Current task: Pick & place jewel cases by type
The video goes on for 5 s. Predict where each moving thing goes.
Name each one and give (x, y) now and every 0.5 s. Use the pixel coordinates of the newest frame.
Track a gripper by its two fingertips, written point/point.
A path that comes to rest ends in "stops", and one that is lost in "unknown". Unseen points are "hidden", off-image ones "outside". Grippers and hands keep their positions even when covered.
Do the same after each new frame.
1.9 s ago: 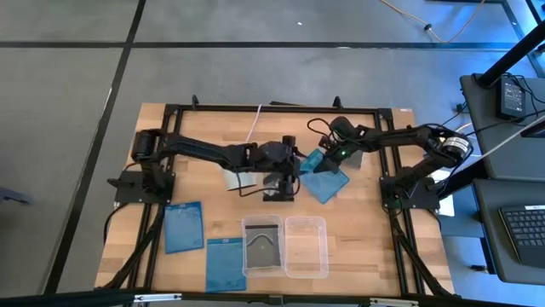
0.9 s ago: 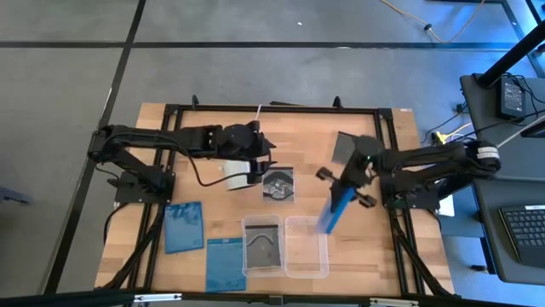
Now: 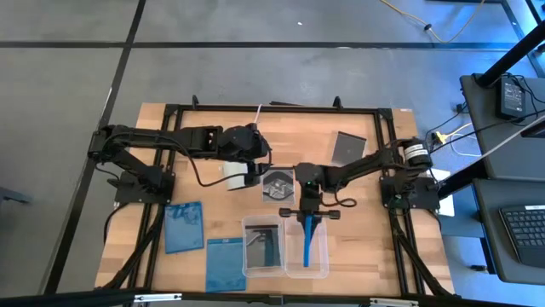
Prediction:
blue plastic pouch: (307, 240) (301, 240) (294, 237) (308, 230) (319, 233) (321, 240) (312, 244) (312, 246) (308, 247) stops
robot's left gripper: (272, 151)/(273, 163) (270, 152)/(271, 164) (266, 148)/(267, 160) (246, 136)/(249, 148) (248, 135)/(250, 147) (250, 134)/(251, 146) (250, 134)/(251, 146) (250, 134)/(251, 146) (250, 134)/(251, 146) (253, 147)/(254, 159) (255, 164)/(257, 176)
robot's right gripper: (309, 243)/(309, 243) (302, 244)/(302, 243) (293, 238)/(293, 238) (304, 235)/(304, 235) (312, 219)/(312, 219) (317, 232)/(317, 232) (310, 237)/(311, 237) (309, 238)/(311, 238) (312, 236)/(318, 236) (336, 201)/(341, 198) (331, 190)/(335, 186)

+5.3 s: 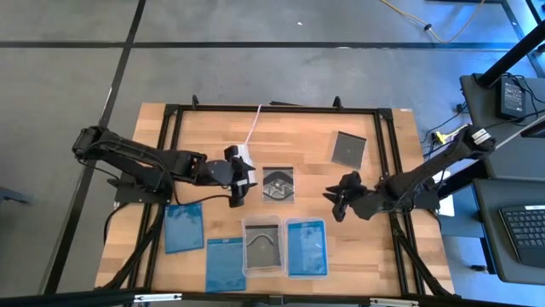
blue plastic pouch: (183, 227) (183, 227) (183, 227) (183, 227) (183, 227) (183, 227) (184, 226) (190, 221) (203, 210) stops
robot's left gripper: (256, 170)/(257, 182) (252, 173)/(254, 185) (217, 190)/(221, 200) (185, 206)/(194, 213) (178, 217)/(188, 223) (180, 221)/(189, 228) (185, 217)/(193, 225) (195, 210)/(203, 218) (204, 201)/(212, 209) (207, 198)/(214, 206) (199, 203)/(207, 211)
robot's right gripper: (323, 194)/(325, 190) (326, 180)/(329, 175) (322, 175)/(325, 169) (317, 171)/(319, 165) (312, 177)/(314, 171) (311, 172)/(313, 166) (309, 169)/(310, 164) (306, 171)/(307, 166) (295, 172)/(295, 166) (258, 186)/(257, 180) (240, 205)/(238, 200)

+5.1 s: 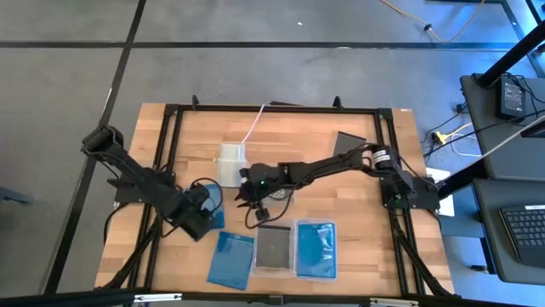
clear plastic tray: (273, 246) (270, 240) (270, 235) (272, 232) (273, 233) (274, 233) (274, 233) (275, 234) (278, 234) stops
grey antistatic pouch: (272, 246) (271, 238) (270, 234) (271, 233) (272, 234) (272, 234) (273, 234) (275, 235) stops
white corded device: (231, 165) (221, 160) stops
robot's left gripper: (197, 204)/(205, 211) (184, 213)/(194, 220) (185, 213)/(194, 218) (184, 219)/(193, 225) (187, 219)/(196, 224) (189, 218)/(198, 223) (183, 218)/(193, 221) (188, 218)/(198, 221) (197, 216)/(206, 219) (198, 218)/(206, 221) (201, 221)/(209, 224)
robot's right gripper: (237, 205)/(235, 199) (230, 207)/(228, 202) (231, 208)/(229, 203) (231, 199)/(229, 193) (231, 200)/(229, 194) (226, 205)/(225, 200) (230, 208)/(228, 203) (231, 218)/(229, 212) stops

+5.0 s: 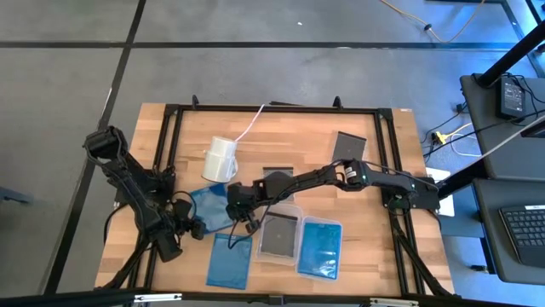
blue plastic pouch: (209, 208) (210, 207) (210, 200) (211, 200) (211, 202) (214, 204) (228, 205) (241, 206) (260, 206) (282, 206) (285, 204)
robot's left gripper: (201, 221)/(209, 224) (201, 218)/(208, 221) (205, 208)/(212, 211) (205, 210)/(211, 213) (205, 213)/(207, 214) (204, 219)/(204, 219) (207, 224)/(207, 225) (226, 214)/(227, 215) (250, 214)/(250, 215) (272, 210)/(272, 211) (273, 210)/(273, 211)
robot's right gripper: (235, 217)/(233, 212) (235, 217)/(233, 212) (231, 217)/(229, 212) (231, 217)/(229, 212) (233, 218)/(230, 212) (234, 219)/(232, 213) (250, 210)/(247, 204) (286, 215)/(284, 208) (301, 208)/(300, 201) (298, 211)/(297, 198) (299, 214)/(298, 200)

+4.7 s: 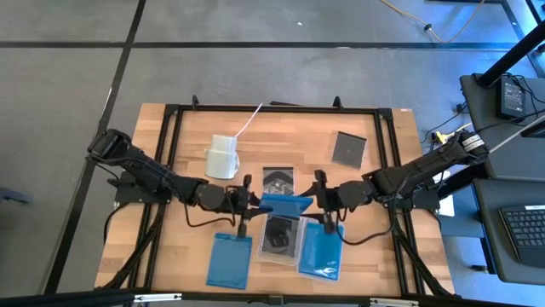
blue plastic pouch: (285, 206) (285, 203) (286, 202) (286, 201) (297, 196) (316, 222) (330, 251) (330, 252) (324, 251) stops
robot's left gripper: (274, 208)/(274, 209) (273, 209)/(273, 210) (274, 206)/(274, 206) (272, 205)/(272, 211) (259, 197)/(260, 204) stops
robot's right gripper: (300, 216)/(297, 200) (300, 211)/(299, 202) (299, 208)/(299, 205) (300, 208)/(300, 205) (311, 200)/(312, 198) (333, 236)/(334, 235) (343, 264)/(345, 263) (341, 264)/(344, 264) (342, 260)/(346, 259) (338, 209)/(342, 206) (319, 180)/(321, 176)

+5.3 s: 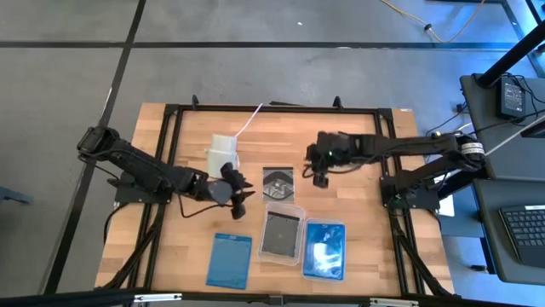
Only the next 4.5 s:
robot's left gripper: (254, 187)/(255, 191) (251, 184)/(253, 188) (251, 188)/(255, 196) (255, 189)/(260, 199) stops
robot's right gripper: (304, 166)/(305, 161) (307, 159)/(309, 151) (296, 157)/(298, 144) (290, 161)/(292, 150) (291, 162)/(293, 151) (292, 164)/(294, 154) (292, 175)/(292, 164) (292, 179)/(292, 168) (295, 179)/(295, 168) (296, 175)/(295, 164)

